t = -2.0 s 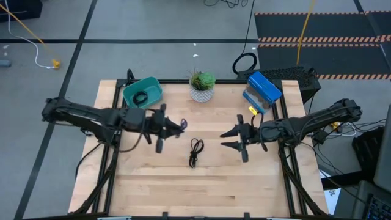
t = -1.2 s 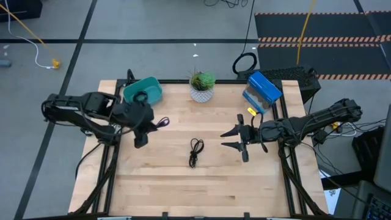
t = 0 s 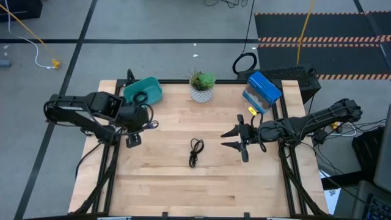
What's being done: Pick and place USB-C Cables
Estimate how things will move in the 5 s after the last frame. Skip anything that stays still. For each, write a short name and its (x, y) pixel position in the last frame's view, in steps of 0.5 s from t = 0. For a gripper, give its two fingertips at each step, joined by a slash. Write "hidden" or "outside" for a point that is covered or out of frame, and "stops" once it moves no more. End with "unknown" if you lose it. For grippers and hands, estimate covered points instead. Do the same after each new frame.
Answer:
purple coiled cable: (150, 125) (153, 111) (150, 92) (145, 76) (146, 80) (146, 83) (147, 87) (148, 92) (149, 96) stops
robot's left gripper: (143, 129)/(143, 130) (148, 115)/(148, 116) (147, 95)/(148, 96) (137, 78)/(137, 79) (135, 83)/(135, 84) (140, 88)/(141, 89) (144, 96)/(145, 96) (148, 97)/(149, 98) (147, 97)/(149, 100) (145, 95)/(148, 98) (143, 99)/(146, 102)

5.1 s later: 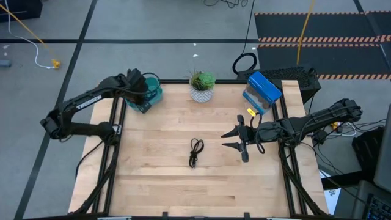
robot's left gripper: (142, 99)/(145, 103) (136, 99)/(139, 103) (132, 103)/(135, 107) (134, 122)/(135, 127) (146, 138)/(146, 144) (162, 144)/(163, 150) (165, 140)/(165, 146) stops
robot's right gripper: (222, 143)/(221, 136) (222, 143)/(221, 136) (222, 143)/(221, 137) (222, 143)/(221, 137) (222, 143)/(222, 137) (219, 138)/(219, 132) (204, 133)/(204, 127) (196, 136)/(196, 131) (196, 143)/(196, 134) (196, 147)/(196, 139) (197, 147)/(196, 142)

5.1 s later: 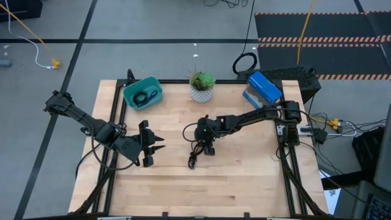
black bundled cable: (195, 153) (194, 148) (199, 139) (210, 137) (220, 131) (223, 118) (218, 118) (214, 119) (212, 118) stops
robot's left gripper: (164, 140)/(165, 146) (164, 140)/(165, 146) (166, 140)/(167, 146) (166, 140)/(167, 146) (166, 140)/(167, 146) (172, 132)/(173, 138) (183, 127)/(184, 134) (194, 121)/(200, 136) (199, 115)/(207, 133) (201, 113)/(208, 127) (203, 118)/(206, 123)
robot's right gripper: (197, 146)/(196, 142) (197, 141)/(197, 141) (204, 131)/(204, 131) (219, 129)/(219, 128) (231, 125)/(231, 124) (234, 114)/(235, 113) (229, 115)/(229, 115) (224, 115)/(225, 115) (220, 116)/(221, 116) stops

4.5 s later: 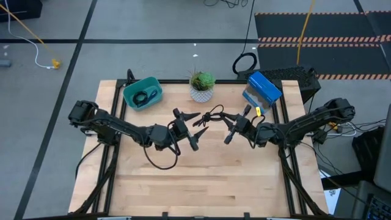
black bundled cable: (210, 117) (210, 117) (211, 117) (206, 115) (199, 111) (184, 110) (169, 99) (159, 94) (150, 90) (142, 79) (139, 69)
robot's left gripper: (201, 113)/(208, 127) (203, 118)/(206, 123) (204, 121)/(205, 122) (200, 119)/(200, 120) (189, 114)/(190, 115) (173, 111)/(174, 112) (159, 100)/(159, 101) (151, 91)/(152, 92) (143, 98)/(144, 99) (141, 81)/(142, 82) (138, 69)/(139, 70)
robot's right gripper: (220, 114)/(220, 113) (220, 114)/(220, 113) (219, 115)/(221, 113) (222, 119)/(225, 114) (230, 126)/(232, 120) (231, 125)/(231, 125) stops

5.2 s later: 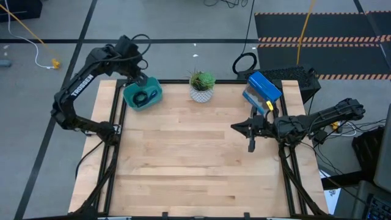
black bundled cable: (138, 67) (142, 75) (145, 81) (148, 87) (149, 91) (149, 94) stops
robot's left gripper: (137, 71)/(137, 71) (142, 81)/(143, 81) (145, 80)/(145, 81) (149, 83)/(150, 84) (147, 84)/(150, 87) (139, 86)/(144, 91) (144, 90)/(147, 94) (148, 107)/(148, 107) (156, 123)/(156, 123) (152, 123)/(152, 123) (150, 122)/(150, 122)

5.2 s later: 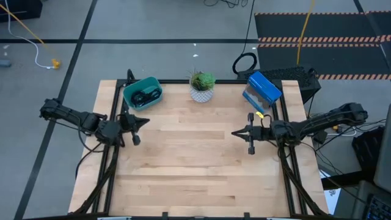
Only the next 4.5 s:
robot's left gripper: (150, 119)/(150, 120) (155, 127)/(155, 127) (154, 131)/(154, 131) stops
robot's right gripper: (231, 133)/(231, 133) (231, 128)/(231, 128) (233, 125)/(233, 125) (235, 124)/(235, 124) (239, 120)/(239, 120) (241, 121)/(241, 121) (244, 119)/(244, 119) (245, 121)/(245, 121) (245, 122)/(245, 122) (244, 126)/(244, 126)

